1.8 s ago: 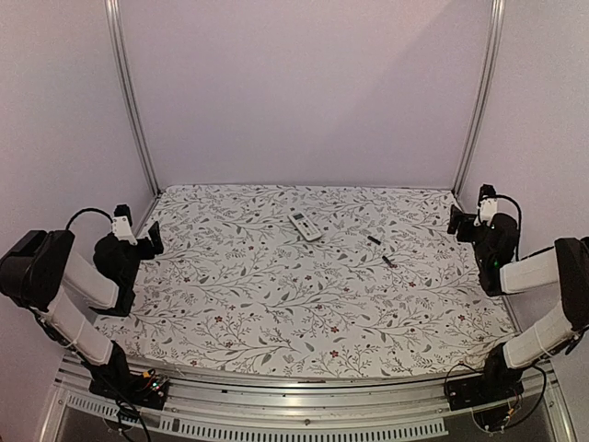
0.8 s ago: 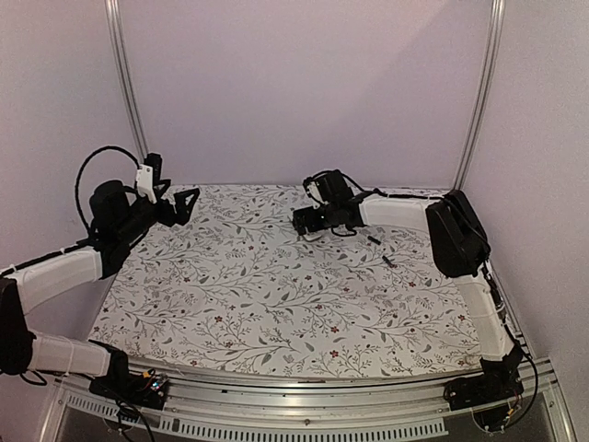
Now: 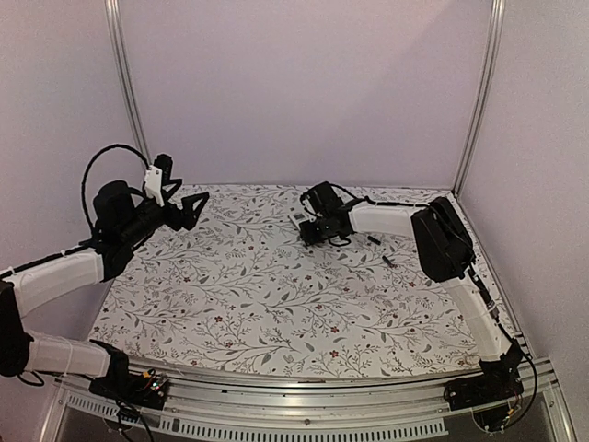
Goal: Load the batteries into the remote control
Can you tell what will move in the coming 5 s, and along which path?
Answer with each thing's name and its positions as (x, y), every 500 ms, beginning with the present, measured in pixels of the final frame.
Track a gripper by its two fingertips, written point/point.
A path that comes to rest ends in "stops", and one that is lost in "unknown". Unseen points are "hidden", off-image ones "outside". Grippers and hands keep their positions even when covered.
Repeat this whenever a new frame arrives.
white remote control: (305, 226) (310, 217) (306, 231) (299, 251) (297, 250) (300, 245) (304, 250) (304, 261) (303, 266) stops
grey battery cover: hidden hidden hidden hidden hidden (319, 233) (319, 240) (318, 250) (317, 256) (317, 261) (318, 260)
robot's left gripper: (183, 183)/(209, 196) (239, 209)/(255, 251) (275, 231)/(278, 266) (281, 231)/(282, 256) (282, 243)/(282, 254) (287, 241)/(291, 252) (294, 265)/(297, 273) (291, 277)/(293, 284) (291, 279)/(293, 286) (291, 285)/(293, 292) (288, 267)/(297, 293)
robot's right gripper: (304, 235)/(317, 231) (319, 228)/(331, 220) (309, 267)/(318, 255) (308, 267)/(316, 255) (306, 267)/(314, 255) (324, 247)/(336, 210) (340, 222)/(354, 182) (326, 254)/(326, 226) (321, 264)/(320, 247) (319, 269)/(317, 261) (318, 269)/(317, 261)

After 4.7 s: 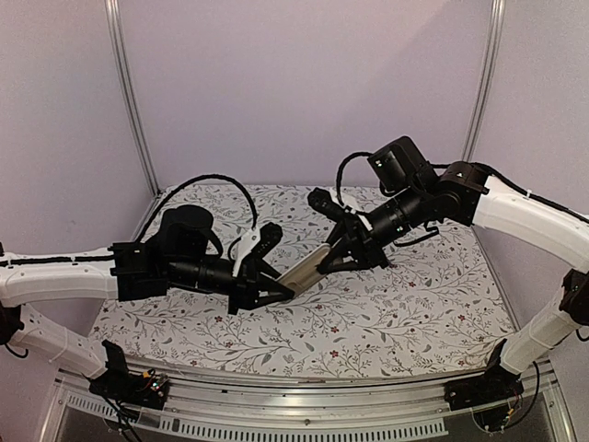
white remote control: (303, 273) (303, 267) (299, 252) (294, 246) (292, 235) (292, 214) (292, 202) (292, 205) (290, 228) (291, 247) (293, 249)
grey battery cover: (317, 262) (318, 259) (314, 245) (310, 239) (310, 230) (311, 210) (312, 198) (312, 201) (309, 224) (308, 243) (310, 245)
robot's left gripper: (291, 285)/(292, 293) (283, 257)/(298, 292) (268, 228)/(289, 279) (272, 225)/(293, 275) (275, 230)/(284, 264) (274, 218)/(279, 244) (272, 194)/(274, 206) (281, 202)/(283, 208) (279, 223)/(280, 225) (278, 247)/(279, 246) (285, 250)/(285, 249)
robot's right gripper: (319, 270)/(317, 262) (317, 263)/(317, 256) (310, 235)/(312, 232) (307, 239)/(310, 236) (311, 242)/(312, 238) (312, 224)/(312, 219) (316, 197)/(316, 194) (316, 196)/(316, 193) (321, 213)/(323, 202) (338, 226)/(346, 220) (332, 237)/(339, 235)

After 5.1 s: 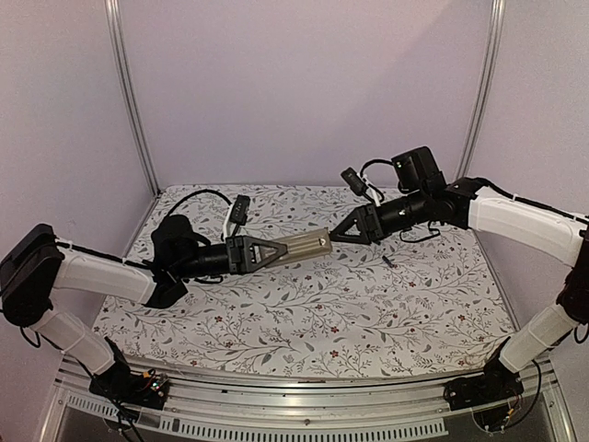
robot's left gripper: (285, 250)/(285, 249) (284, 248)/(284, 247) (292, 278)/(292, 276) (287, 255)/(287, 254) (290, 253)/(289, 253) (291, 252)/(291, 251) (292, 252)/(292, 251) (292, 251)/(292, 251) (292, 253)/(292, 252) (292, 254)/(293, 253) (291, 249)/(291, 249)
robot's right gripper: (331, 238)/(338, 236) (326, 237)/(333, 236) (326, 237)/(335, 236) (329, 243)/(339, 242) (327, 243)/(335, 243) (329, 241)/(333, 241) (329, 241)/(334, 241) (328, 241)/(333, 240) (325, 243)/(331, 243) (321, 245)/(328, 244) (319, 240)/(327, 238)

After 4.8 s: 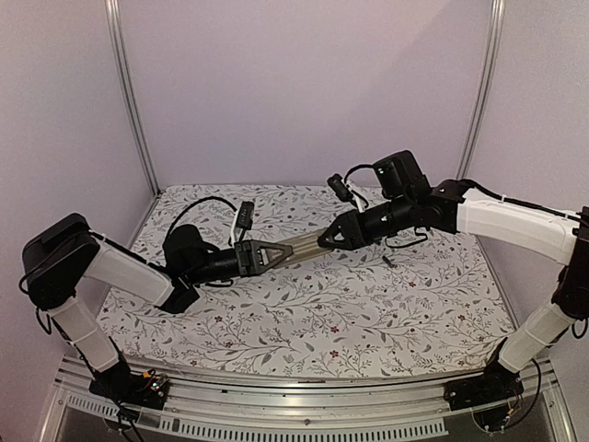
white remote control: (298, 249) (300, 247) (302, 246) (302, 245) (301, 244) (301, 244) (302, 242) (302, 239) (302, 235) (301, 233) (304, 227)
grey battery cover: (314, 244) (315, 243) (317, 242) (318, 242) (317, 241) (317, 240) (317, 239) (317, 238) (316, 236) (315, 236) (305, 273)
robot's left gripper: (292, 252)/(292, 251) (294, 250)/(293, 251) (293, 249)/(292, 250) (293, 249)/(292, 250) (293, 249)/(292, 250) (294, 248)/(294, 249) (294, 248)/(294, 249) (293, 247)/(293, 248) (296, 244)/(296, 246) (296, 237)/(298, 241) (298, 224)/(301, 229)
robot's right gripper: (318, 244)/(326, 242) (318, 241)/(326, 239) (330, 236)/(336, 234) (334, 241)/(337, 239) (334, 239)/(336, 238) (332, 238)/(336, 237) (330, 239)/(334, 238) (328, 238)/(331, 237) (328, 239)/(332, 237) (329, 239)/(335, 234) (309, 259)/(313, 248)

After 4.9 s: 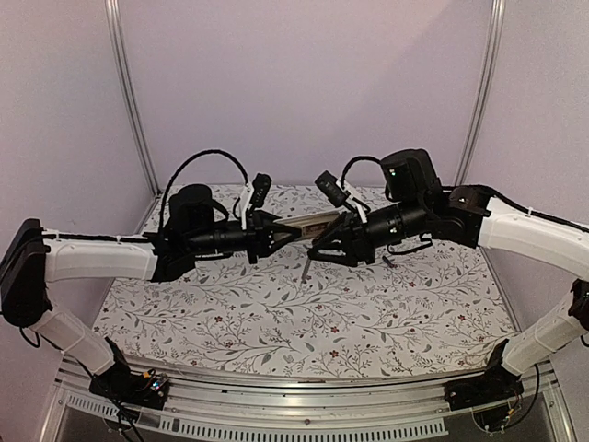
white remote control: (306, 227) (299, 227) (293, 226) (290, 228) (291, 231) (298, 243) (313, 273) (329, 309) (328, 316) stops
grey battery cover: (306, 267) (300, 298) (294, 329) (292, 342) stops
robot's left gripper: (297, 228)/(299, 232) (289, 217)/(293, 221) (280, 217)/(284, 219) (281, 232)/(284, 234) (283, 233)/(285, 234) (284, 235)/(286, 237) (262, 226)/(282, 236) (239, 222)/(266, 235) (238, 224)/(267, 239) (242, 223)/(271, 238) (239, 227)/(266, 245)
robot's right gripper: (311, 252)/(316, 243) (327, 231)/(335, 224) (333, 252)/(340, 204) (303, 256)/(298, 206) (297, 244)/(295, 212) (297, 245)/(294, 220) (321, 288)/(320, 265) (335, 319)/(334, 302) (332, 324)/(331, 308) (331, 326)/(329, 305) (317, 285)/(322, 261)

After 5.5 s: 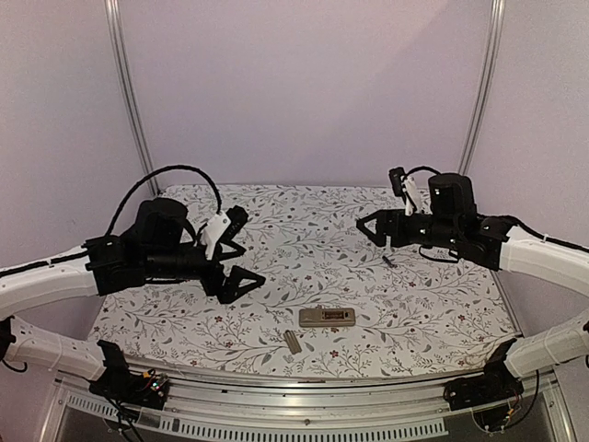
small dark battery: (388, 262) (388, 262) (388, 262) (388, 262) (388, 262) (367, 239) (333, 202) (327, 209) (328, 209) (328, 192) (327, 184)
robot's left gripper: (245, 253)/(264, 282) (239, 287)/(260, 313) (239, 257)/(269, 278) (246, 223)/(273, 239) (242, 216)/(268, 232) (241, 208)/(265, 224) (256, 205)/(267, 225) (262, 208)/(271, 237) (262, 207)/(272, 237) (265, 212)/(276, 241) (268, 212)/(277, 238)
robot's right gripper: (358, 224)/(381, 221) (382, 225)/(412, 232) (370, 241)/(393, 238) (379, 264)/(398, 259) (385, 262)/(393, 259) (380, 259)/(381, 259) (332, 190)/(333, 189) (329, 224)/(329, 222) (327, 199)/(327, 197) (326, 189)/(326, 188) (324, 175)/(324, 173)

